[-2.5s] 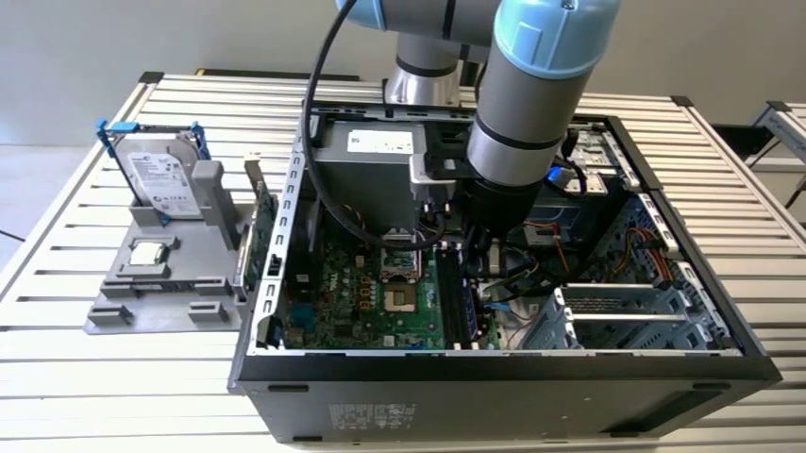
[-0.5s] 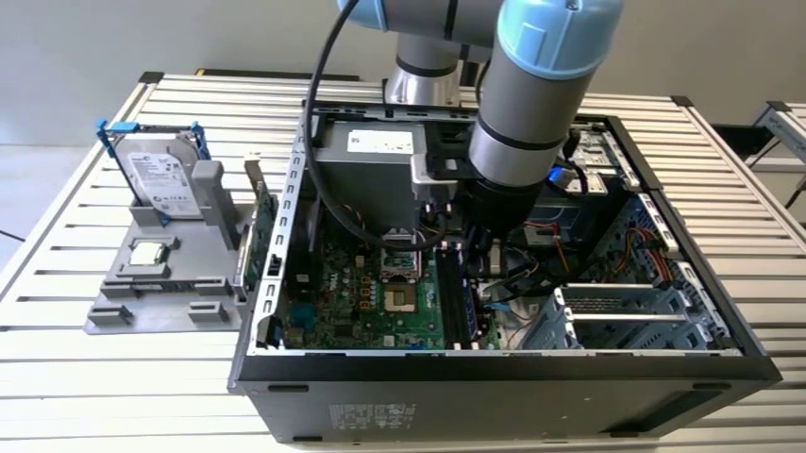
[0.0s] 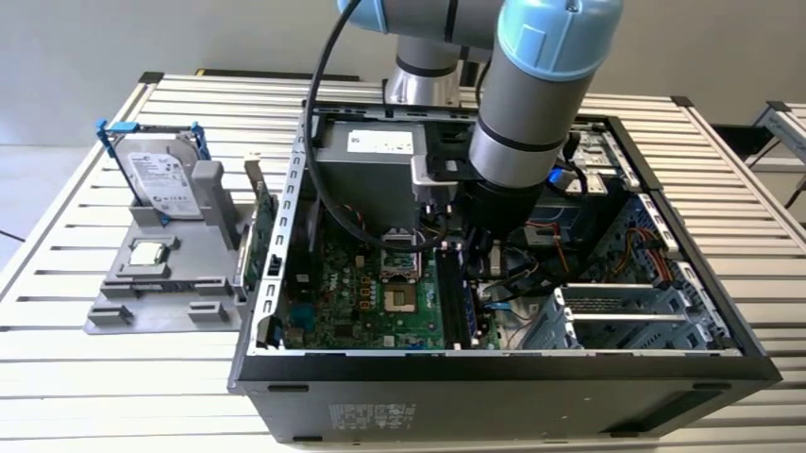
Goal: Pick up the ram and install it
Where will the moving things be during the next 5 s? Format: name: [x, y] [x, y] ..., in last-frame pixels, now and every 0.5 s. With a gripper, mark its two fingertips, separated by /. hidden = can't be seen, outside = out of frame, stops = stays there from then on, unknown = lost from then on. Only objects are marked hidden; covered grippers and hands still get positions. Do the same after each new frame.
gripper: [469, 277]/[469, 277] [469, 277]/[469, 277] [469, 276]/[469, 276] [470, 272]/[470, 272] [472, 266]/[472, 266] [474, 261]/[474, 261] [476, 256]/[476, 256] [477, 253]/[477, 253] [479, 247]/[479, 247] [482, 241]/[482, 241] [483, 236]/[483, 236]

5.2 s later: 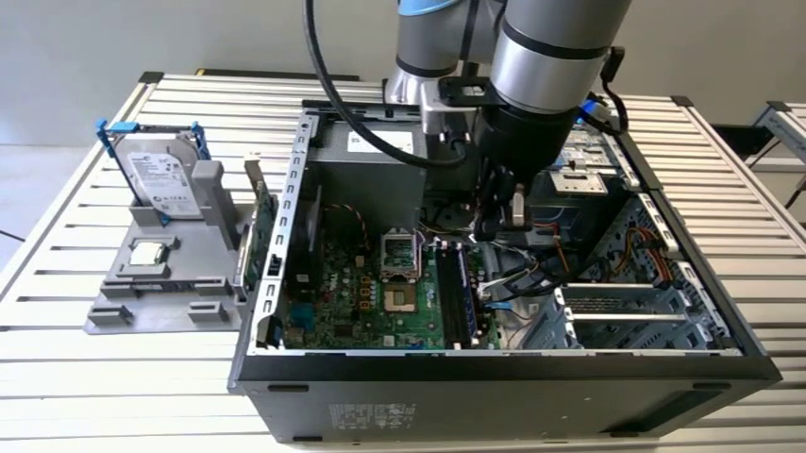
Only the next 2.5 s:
gripper: [484, 235]/[484, 235] [485, 232]/[485, 232] [486, 228]/[486, 228] [488, 224]/[488, 224] stops

